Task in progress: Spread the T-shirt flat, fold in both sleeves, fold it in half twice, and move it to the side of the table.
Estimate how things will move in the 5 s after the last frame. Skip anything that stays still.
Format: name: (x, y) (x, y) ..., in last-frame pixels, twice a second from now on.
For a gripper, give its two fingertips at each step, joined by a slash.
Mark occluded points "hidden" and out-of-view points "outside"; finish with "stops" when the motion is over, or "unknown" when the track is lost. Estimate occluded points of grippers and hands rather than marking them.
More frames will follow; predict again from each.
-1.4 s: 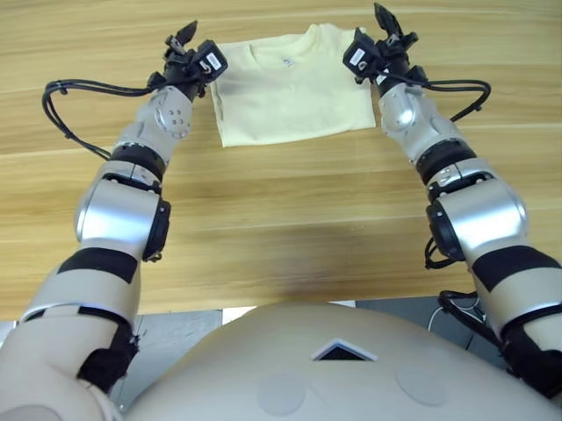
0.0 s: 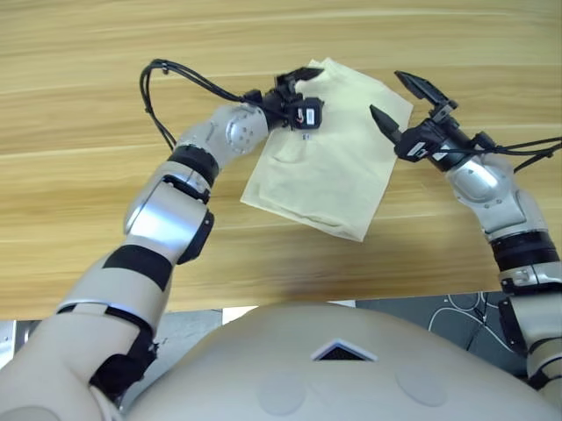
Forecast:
pale yellow T-shirt: (327, 151) (310, 154) (297, 156) (297, 156) (297, 156) (296, 154) (295, 152) (295, 143) (297, 124) (297, 109) (294, 104)
left gripper: (324, 69)/(317, 99) (220, 31)/(246, 47) (154, 41)/(197, 51) (231, 204)/(232, 229) (263, 201)/(259, 226) (263, 204)/(259, 222) (263, 207)/(259, 218) (260, 185)/(257, 192) (252, 122)/(251, 131) (230, 78)/(237, 89) (192, 71)/(213, 88)
right gripper: (394, 72)/(370, 105) (385, 101)/(368, 132) (379, 134)/(370, 161) (381, 173)/(383, 195) (367, 177)/(370, 198) (361, 183)/(365, 200) (356, 190)/(360, 203) (357, 177)/(360, 188) (360, 116)/(361, 129) (356, 61)/(352, 76) (360, 55)/(349, 74)

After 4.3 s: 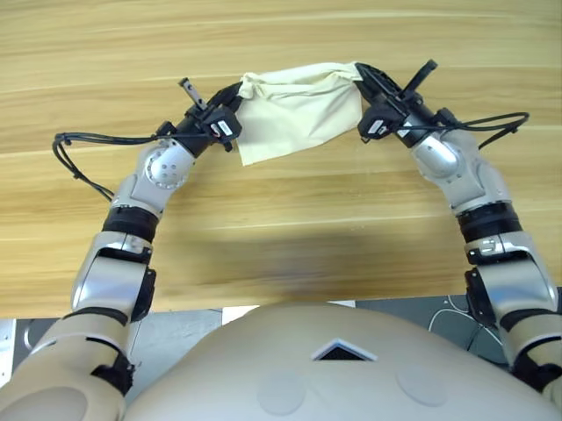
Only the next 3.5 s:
pale yellow T-shirt: (299, 111) (295, 106) (291, 102) (291, 101) (330, 84) (492, 118) (535, 135) (541, 142)
left gripper: (245, 81)/(247, 89) (207, 74)/(223, 88) (169, 67)/(199, 87) (146, 60)/(197, 80) (163, 52)/(217, 72) (120, 45)/(184, 59) (166, 62)/(214, 71) (224, 80)/(255, 85)
right gripper: (355, 63)/(354, 77) (358, 57)/(350, 75) (362, 51)/(347, 72) (300, 80)/(288, 100) (345, 73)/(325, 83) (516, 111)/(494, 109) (443, 95)/(421, 97) (331, 68)/(310, 77)

